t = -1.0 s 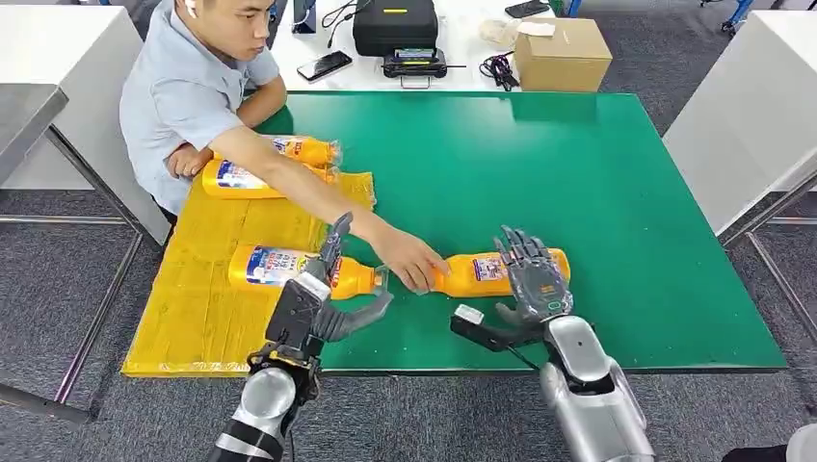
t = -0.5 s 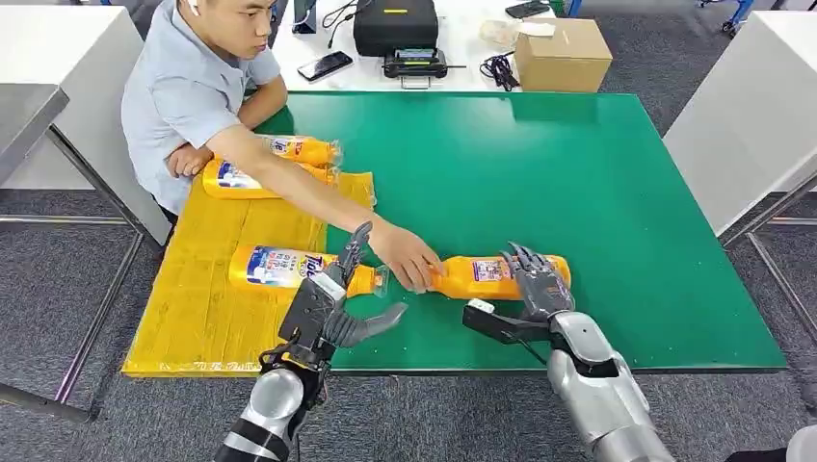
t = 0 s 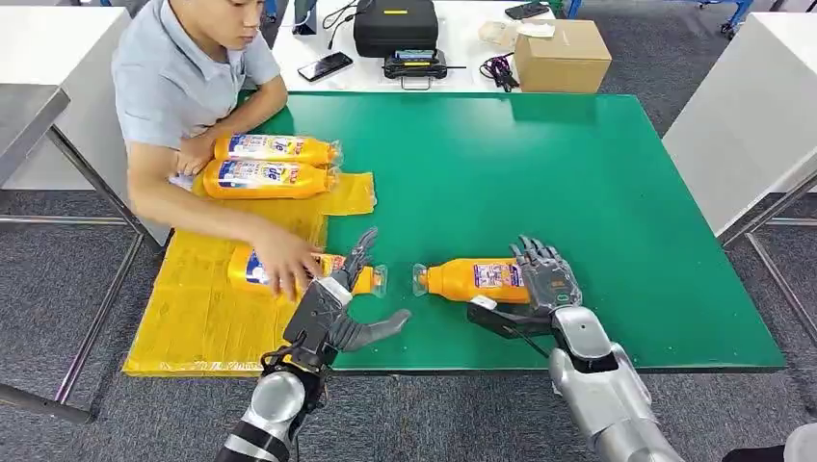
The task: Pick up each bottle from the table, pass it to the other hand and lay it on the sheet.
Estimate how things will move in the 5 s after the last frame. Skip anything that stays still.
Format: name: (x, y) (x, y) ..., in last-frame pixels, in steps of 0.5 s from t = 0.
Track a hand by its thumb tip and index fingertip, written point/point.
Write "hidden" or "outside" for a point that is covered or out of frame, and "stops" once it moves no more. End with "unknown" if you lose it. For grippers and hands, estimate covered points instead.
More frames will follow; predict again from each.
orange detergent bottle: (495, 280) (493, 280) (494, 276) (498, 271) (504, 271) (453, 273) (428, 280) (416, 285) (413, 289) (411, 293) (405, 288)
orange detergent bottle: (304, 272) (257, 222) (260, 220) stops
left robot hand: (408, 313)/(375, 228) (410, 314)/(378, 231) (415, 319)/(385, 234) (421, 320)/(392, 236) (429, 315)/(400, 231) (393, 291)/(351, 225) (412, 307)/(373, 249) (420, 310)/(385, 258) (420, 303)/(391, 256) (420, 296)/(396, 254) (418, 288)/(402, 246)
right robot hand: (500, 308)/(514, 246) (503, 304)/(512, 243) (506, 299)/(517, 244) (513, 295)/(526, 250) (534, 313)/(541, 262) (476, 327)/(486, 269) (449, 336)/(457, 278) (435, 342)/(444, 285) (429, 347)/(441, 290) (423, 352)/(439, 295) (417, 354)/(432, 286)
human hand on the right: (322, 257)/(317, 277) (272, 199)/(277, 226) (290, 119)/(295, 135) (301, 66)/(308, 75) (304, 77)/(313, 83) (300, 73)/(315, 78) stops

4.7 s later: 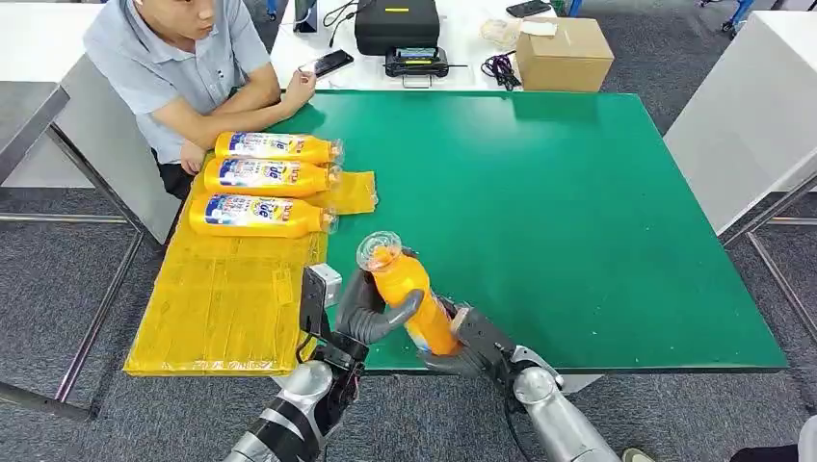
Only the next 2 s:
orange detergent bottle: (410, 295) (401, 284) (389, 264) (358, 260) (310, 265)
left robot hand: (420, 294)/(398, 253) (417, 284)/(405, 241) (416, 279)/(383, 226) (401, 278)/(379, 225) (362, 281)/(353, 231)
right robot hand: (421, 354)/(438, 297) (414, 354)/(428, 278) stops

